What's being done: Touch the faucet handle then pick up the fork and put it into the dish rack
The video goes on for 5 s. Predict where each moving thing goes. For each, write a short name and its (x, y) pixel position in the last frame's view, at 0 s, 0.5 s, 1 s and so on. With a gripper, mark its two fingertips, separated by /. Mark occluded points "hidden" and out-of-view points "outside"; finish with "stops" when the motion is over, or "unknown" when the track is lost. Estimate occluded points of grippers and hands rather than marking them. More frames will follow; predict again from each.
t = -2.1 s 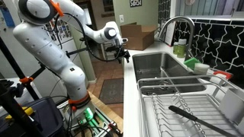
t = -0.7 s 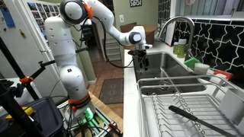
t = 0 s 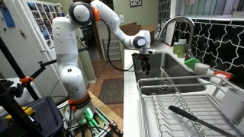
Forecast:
gripper: (148, 74)/(144, 71) (150, 78)/(148, 74) (154, 77)/(152, 73) (162, 73)/(160, 69) (169, 70)/(166, 66) (189, 56)/(182, 54) (190, 53)/(182, 51) (193, 49)/(183, 47) (196, 52)/(185, 51) (195, 52)/(187, 51) (193, 53)/(190, 52)

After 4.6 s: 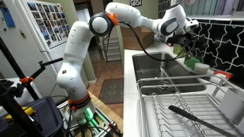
gripper: (194, 52)/(188, 51) (193, 53)/(190, 52) (193, 53)/(190, 52) (193, 52)/(190, 52) (193, 53)/(190, 52) (191, 53)/(186, 52) (191, 53)/(180, 51) (191, 52)/(180, 50) (191, 51)/(182, 49) (176, 57)/(168, 54) (174, 59)/(166, 56)

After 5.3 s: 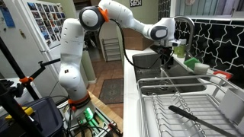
gripper: (169, 69)/(163, 65) (169, 78)/(165, 72) (167, 83)/(165, 76) (166, 85)/(165, 78) (167, 87)/(166, 81) (167, 88)/(166, 83) (167, 88)/(166, 84) (166, 87)/(166, 86) (166, 88)/(166, 86) (166, 88)/(165, 84) (165, 88)/(165, 87)

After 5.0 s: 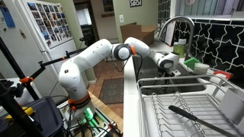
metal fork: (165, 90) (165, 90) (165, 85) (165, 81) (165, 76) (164, 73) (163, 70) (162, 69) (165, 68) (170, 64) (174, 60)
gripper: (165, 88)/(165, 87) (165, 88)/(165, 87) (166, 83)/(166, 82) (166, 80)/(166, 80) (165, 77)/(165, 76) (165, 73)/(165, 72) (163, 71)/(164, 70) (163, 70)/(163, 70) (166, 68)/(166, 68) (175, 62)/(176, 61) (175, 61)/(176, 60)

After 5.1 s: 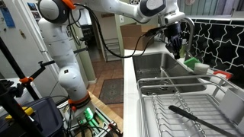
metal fork: (176, 59) (188, 60) (203, 68) (208, 70) (228, 82) (240, 88) hidden hidden hidden hidden hidden
gripper: (177, 59)/(178, 59) (191, 53)/(192, 52) (207, 58)/(208, 57) (212, 60)/(214, 59) (236, 71)/(238, 70) outside outside outside outside outside outside

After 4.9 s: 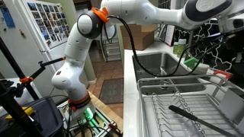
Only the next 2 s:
gripper: outside outside outside (228, 61)/outside (227, 37)/outside

